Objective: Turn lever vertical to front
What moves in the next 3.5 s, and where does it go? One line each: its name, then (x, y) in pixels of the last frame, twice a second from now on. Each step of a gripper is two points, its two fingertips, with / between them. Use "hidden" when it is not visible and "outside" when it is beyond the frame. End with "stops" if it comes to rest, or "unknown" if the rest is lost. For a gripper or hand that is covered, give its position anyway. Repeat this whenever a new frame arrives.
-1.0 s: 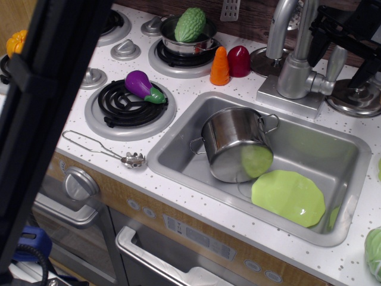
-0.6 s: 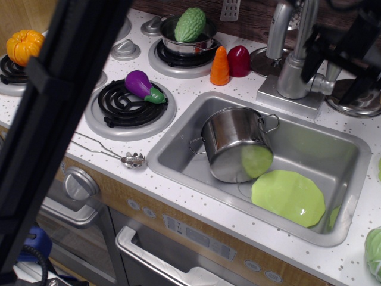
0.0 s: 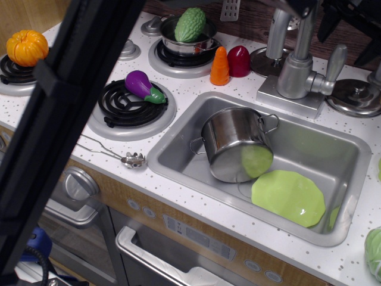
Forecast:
silver faucet lever: (332, 70) (332, 70) (332, 70) (330, 77) (327, 83) (324, 94) (322, 99) (322, 99)
black robot gripper: (320, 41)/(357, 66) (319, 47)/(353, 68) (322, 57)/(346, 73) (318, 71)/(341, 85) (314, 85)/(336, 96) (309, 100)/(330, 109) (307, 107)/(328, 115) (298, 105)/(335, 122)

